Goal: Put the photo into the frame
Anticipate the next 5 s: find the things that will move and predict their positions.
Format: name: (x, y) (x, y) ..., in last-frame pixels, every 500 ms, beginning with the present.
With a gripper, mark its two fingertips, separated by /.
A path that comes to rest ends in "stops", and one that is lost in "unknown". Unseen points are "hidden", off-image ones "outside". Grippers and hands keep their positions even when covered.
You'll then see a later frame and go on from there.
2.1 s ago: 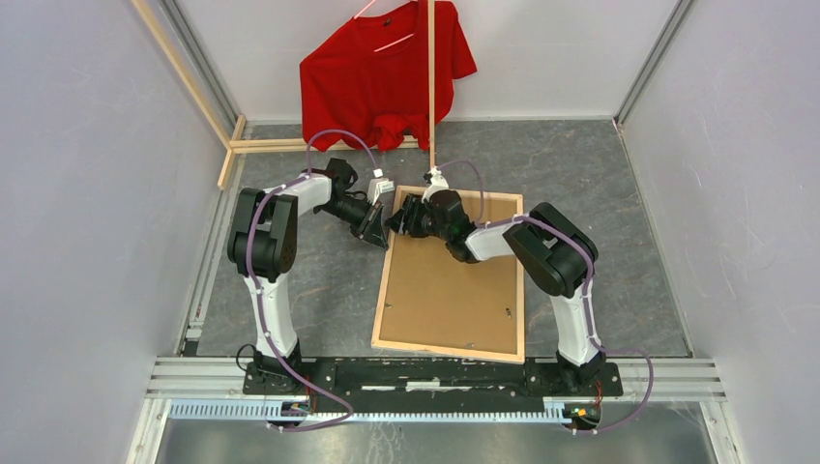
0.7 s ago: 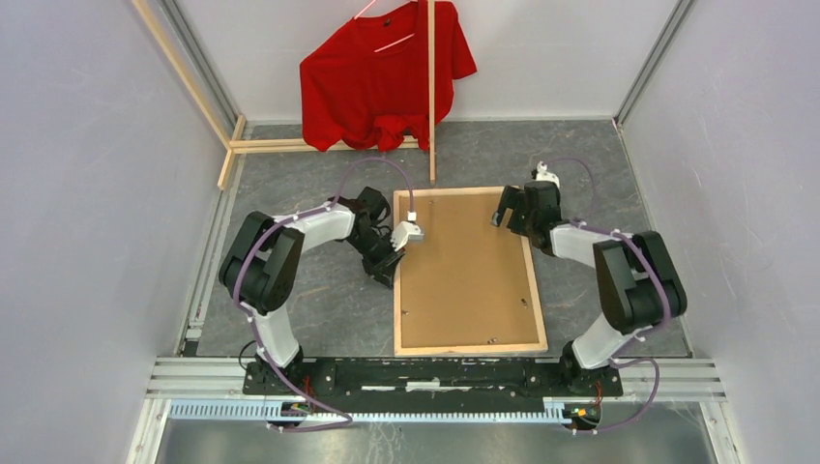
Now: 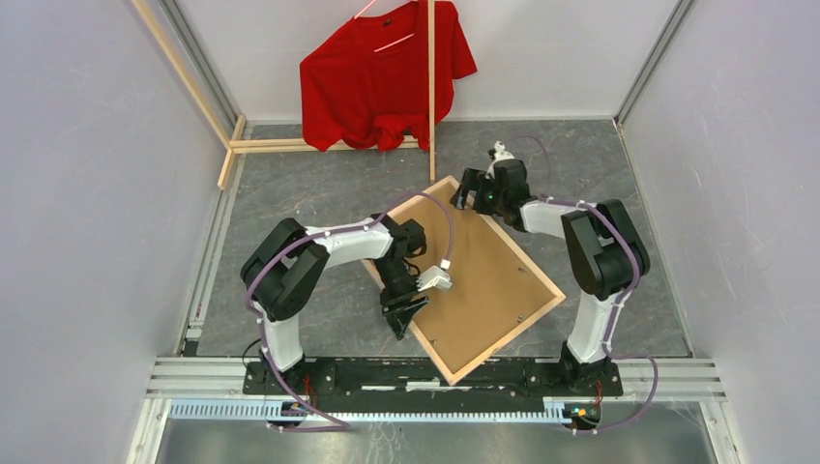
robot's left gripper: (400, 324)/(402, 337) (351, 237)/(356, 250) (339, 210)/(348, 219) (352, 226)/(357, 234) (356, 249)/(359, 258) (378, 279)/(378, 291) (382, 304)/(381, 316) (341, 240)/(344, 244) (349, 269)/(350, 270) (348, 281)/(349, 283) (348, 281)/(348, 282)
robot's right gripper: (452, 201)/(479, 205) (436, 203)/(463, 204) (484, 223)/(515, 228) (505, 310)/(536, 320) (513, 301)/(546, 311) (516, 289)/(549, 298) (508, 264)/(541, 272) (502, 229)/(535, 236) (428, 243)/(455, 241) (376, 279)/(399, 274) (354, 273)/(375, 269)

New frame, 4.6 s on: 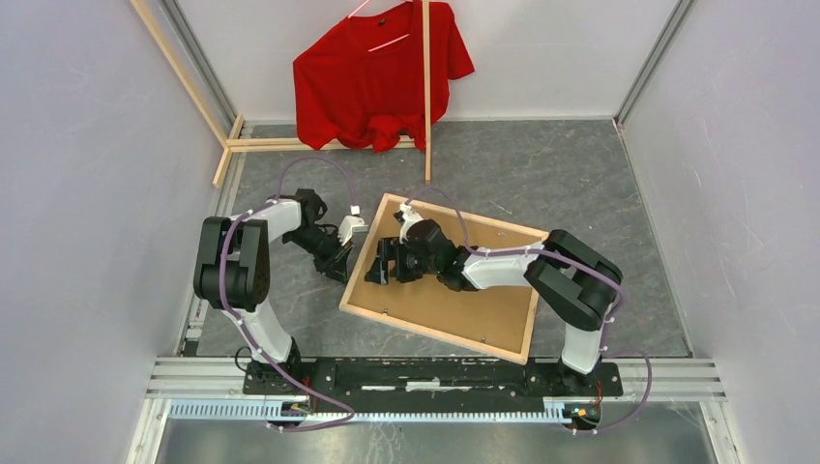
robot's left gripper: (348, 281)/(349, 282) (348, 280)/(348, 282) (348, 280)/(348, 282) (348, 280)/(348, 282) (348, 279)/(349, 281) (347, 278)/(348, 279) (353, 261)/(354, 262) stops
robot's right gripper: (368, 276)/(390, 272) (351, 274)/(372, 271) (348, 276)/(368, 273) (346, 274)/(367, 272) (345, 270)/(365, 269) (349, 266)/(371, 266) (415, 214)/(440, 218) (401, 211)/(425, 215) (397, 206)/(419, 211) (397, 203)/(420, 208) (437, 208)/(465, 214)

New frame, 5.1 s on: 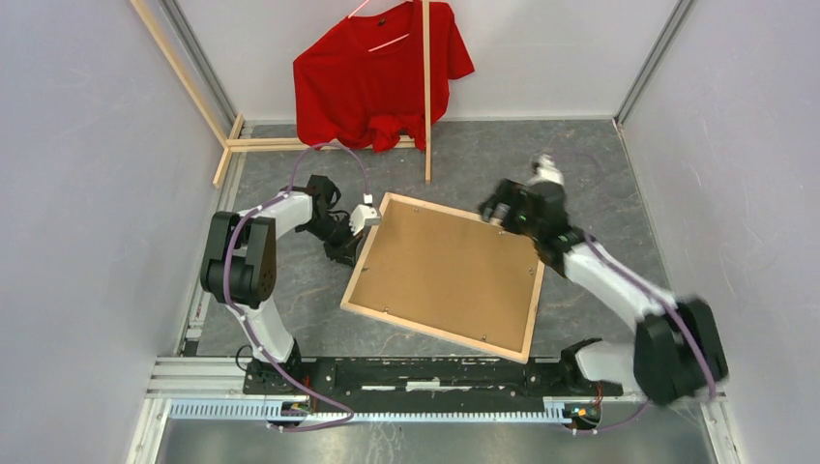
robot's left gripper: (356, 265)/(356, 266) (357, 272)/(357, 273) (368, 314)/(368, 316) (358, 307)/(355, 318) (339, 225)/(342, 228) (352, 228)/(354, 231) (358, 249)/(359, 251) stops
robot's right gripper: (478, 207)/(508, 217) (518, 255)/(547, 268) (506, 218)/(534, 231) (491, 191)/(518, 201) (502, 209)/(530, 221) (453, 246)/(481, 250) (391, 263)/(418, 265) (360, 255)/(384, 258) (361, 250)/(383, 253) (363, 249)/(384, 251) (365, 245)/(388, 247)

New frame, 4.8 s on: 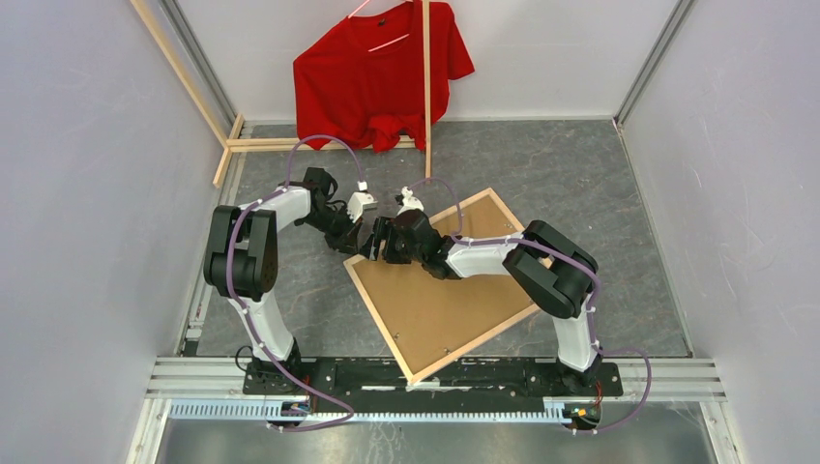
robot's right gripper: (363, 249)/(385, 250) (398, 220)/(420, 226) (442, 210)/(465, 218) (443, 206)/(466, 214) (442, 203)/(464, 211) (441, 202)/(463, 210) (479, 212)/(504, 221) (488, 220)/(514, 230) stops

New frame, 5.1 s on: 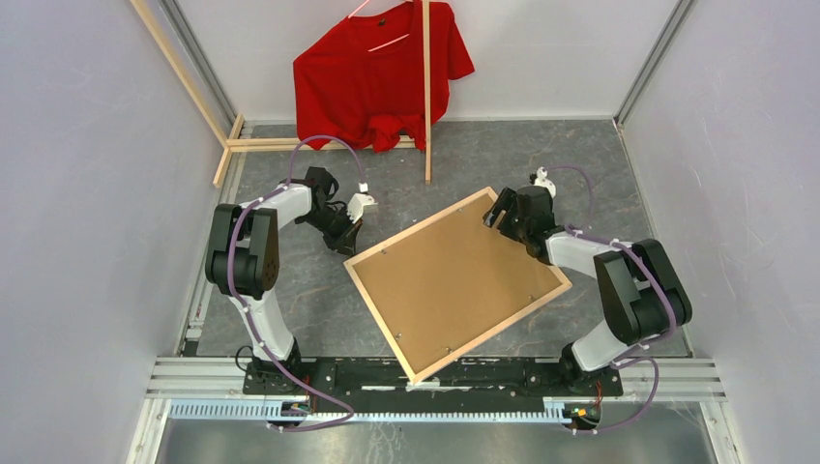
robot's left gripper: (355, 256)/(355, 256) (355, 256)/(355, 256) (355, 258)/(355, 258) (362, 234)/(366, 240) (396, 232)/(399, 239) stops
robot's right gripper: (487, 216)/(510, 226) (486, 211)/(509, 222) (490, 209)/(511, 220) (486, 205)/(507, 217) (479, 206)/(499, 218) (481, 203)/(501, 215) (483, 202)/(505, 213) (486, 202)/(509, 212) stops

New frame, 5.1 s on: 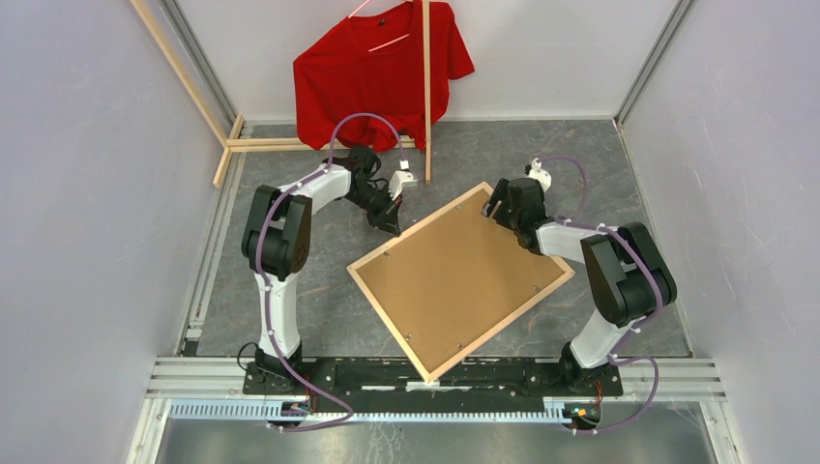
wooden picture frame: (459, 277) (459, 277) (459, 277) (459, 277) (459, 277) (458, 276) (455, 271) (444, 253) (427, 233) stops
robot's left gripper: (400, 235)/(400, 235) (398, 234)/(399, 236) (371, 227)/(379, 242) (348, 238)/(358, 254) (346, 238)/(356, 255) (345, 238)/(355, 255) (340, 237)/(352, 259) (333, 259)/(338, 296) (330, 254)/(329, 295) (338, 239)/(339, 272) (344, 260)/(343, 266)
robot's right gripper: (488, 205)/(510, 215) (482, 204)/(507, 213) (442, 293)/(457, 259) (462, 369)/(453, 334) (460, 361)/(453, 342) (461, 364)/(453, 347) (446, 351)/(444, 347) (400, 313)/(400, 308) (372, 274)/(372, 270) (369, 273)/(369, 269) (365, 270)/(366, 264)

